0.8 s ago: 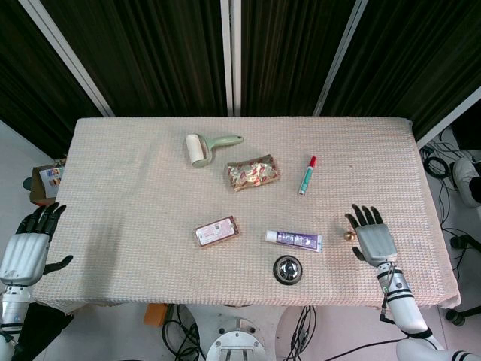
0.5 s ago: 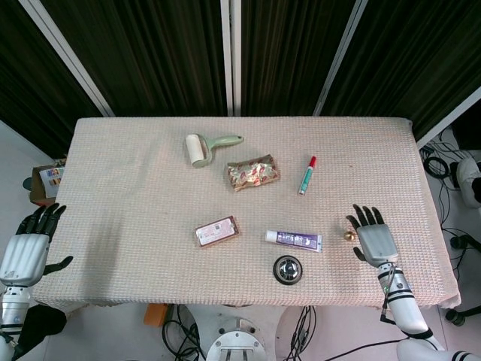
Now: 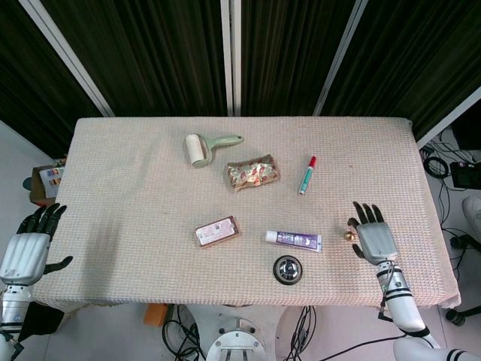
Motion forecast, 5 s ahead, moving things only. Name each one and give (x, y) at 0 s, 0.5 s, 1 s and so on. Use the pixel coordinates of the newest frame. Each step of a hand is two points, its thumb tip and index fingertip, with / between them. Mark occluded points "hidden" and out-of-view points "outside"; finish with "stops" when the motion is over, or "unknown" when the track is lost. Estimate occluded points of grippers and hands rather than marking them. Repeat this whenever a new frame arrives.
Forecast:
small golden bell: (350, 236) (349, 236) (349, 236) (349, 236) (349, 236) (347, 233) (334, 224) (346, 225) (351, 232) (352, 236) (352, 236)
right robot hand: (353, 244)/(349, 223) (349, 238)/(348, 231) (351, 237)/(350, 232) (352, 236)/(351, 232) (352, 235)/(351, 232) (350, 232)/(350, 229) (340, 226)/(340, 222) (349, 227)/(348, 223) (353, 232)/(352, 227) (353, 237)/(350, 228) (369, 247)/(365, 222)

